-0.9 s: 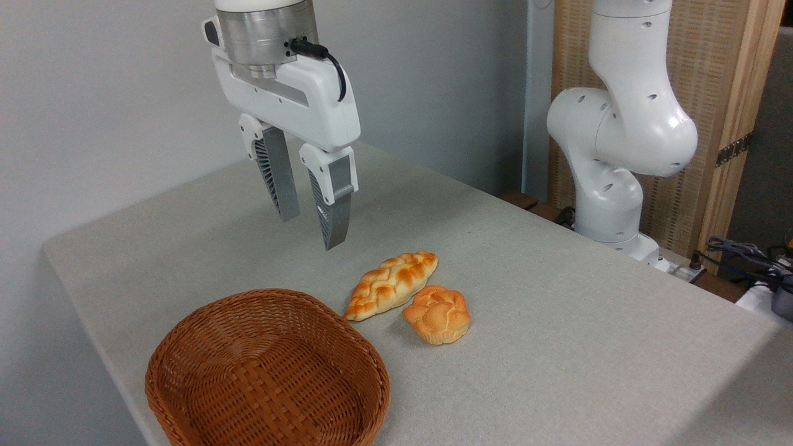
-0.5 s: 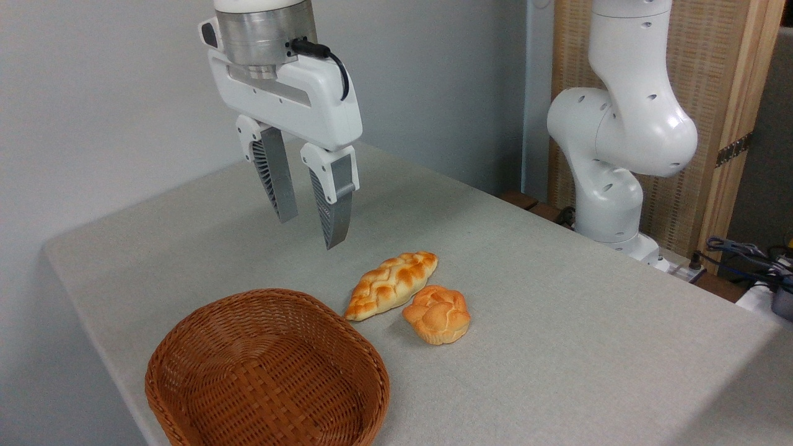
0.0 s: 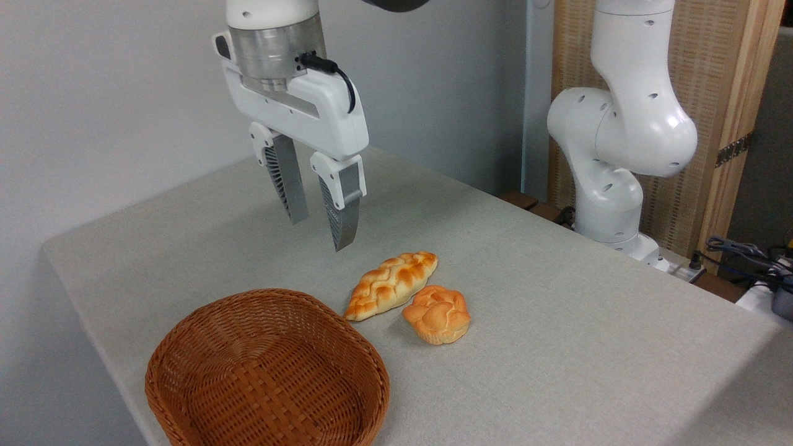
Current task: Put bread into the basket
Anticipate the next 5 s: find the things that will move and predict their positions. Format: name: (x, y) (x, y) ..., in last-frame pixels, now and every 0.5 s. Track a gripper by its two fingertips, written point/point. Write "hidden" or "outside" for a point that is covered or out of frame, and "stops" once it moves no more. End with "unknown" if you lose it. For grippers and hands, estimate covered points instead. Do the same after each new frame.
long braided bread: (390, 285) (390, 285) (390, 285) (389, 284) (389, 284) (387, 276) (372, 250) (333, 252) (280, 277) (228, 301) (224, 310)
robot gripper: (300, 222)/(344, 248) (343, 237)/(379, 263) (356, 250)/(389, 274) (369, 264)/(399, 285) (382, 278)/(409, 296) (379, 268)/(401, 284) (366, 246)/(382, 258) (330, 249)/(344, 261) (278, 271)/(295, 285) (227, 294)/(247, 308) (223, 304)/(244, 320)

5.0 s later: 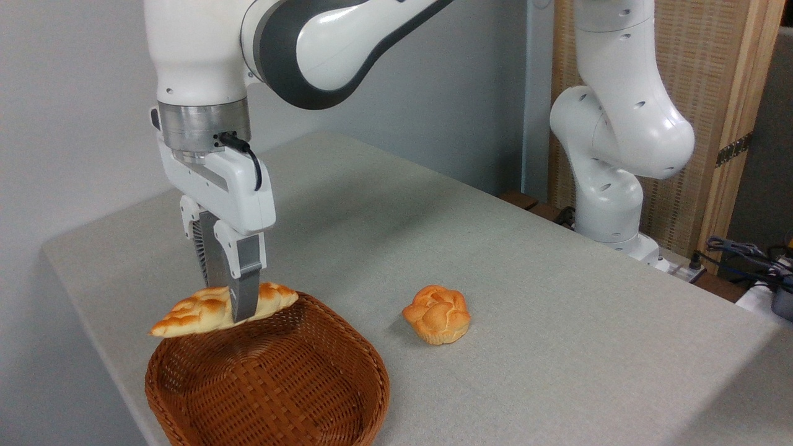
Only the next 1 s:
long braided bread: (224, 310) (250, 365) (262, 379)
robot gripper: (223, 304)/(244, 320) (216, 294)/(250, 322) (253, 246)/(289, 272)

